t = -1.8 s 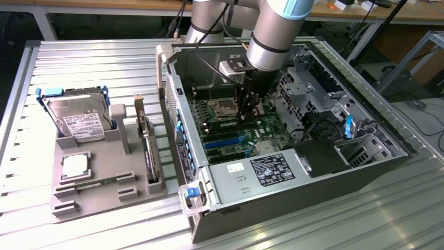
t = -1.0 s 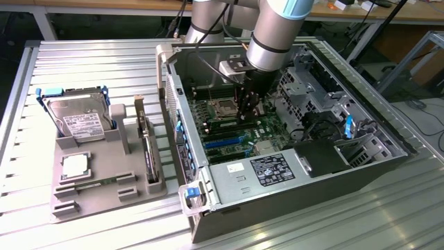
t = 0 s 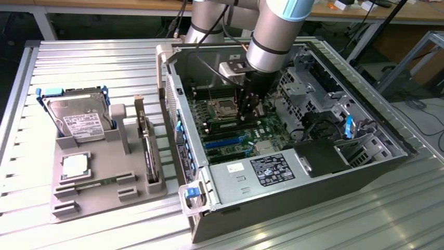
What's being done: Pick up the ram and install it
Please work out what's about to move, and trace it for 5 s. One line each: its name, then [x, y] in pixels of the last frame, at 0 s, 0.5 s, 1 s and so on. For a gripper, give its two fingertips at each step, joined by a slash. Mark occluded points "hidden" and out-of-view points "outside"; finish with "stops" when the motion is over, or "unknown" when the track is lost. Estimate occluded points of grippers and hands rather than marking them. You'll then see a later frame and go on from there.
black robot gripper: [239, 124]/[238, 121] [239, 124]/[238, 121] [238, 124]/[237, 121] [238, 125]/[237, 120] [239, 127]/[237, 119] [241, 121]/[238, 113] [243, 114]/[240, 106] [245, 108]/[242, 100] [248, 104]/[246, 97] [256, 104]/[254, 98] [261, 105]/[260, 101]

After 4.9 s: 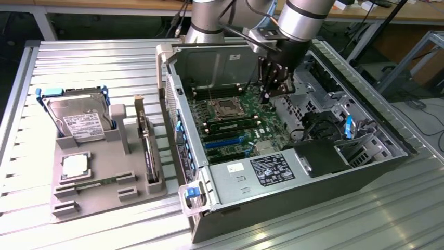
black robot gripper: [262, 103]/[260, 99] [259, 109]/[258, 106] [257, 114]/[256, 112] [254, 119]/[253, 116] [249, 119]/[248, 116] [244, 120]/[243, 117] [239, 120]/[238, 117] [233, 121]/[232, 118] [226, 124]/[225, 121] [219, 126]/[219, 124] [214, 128]/[213, 126]

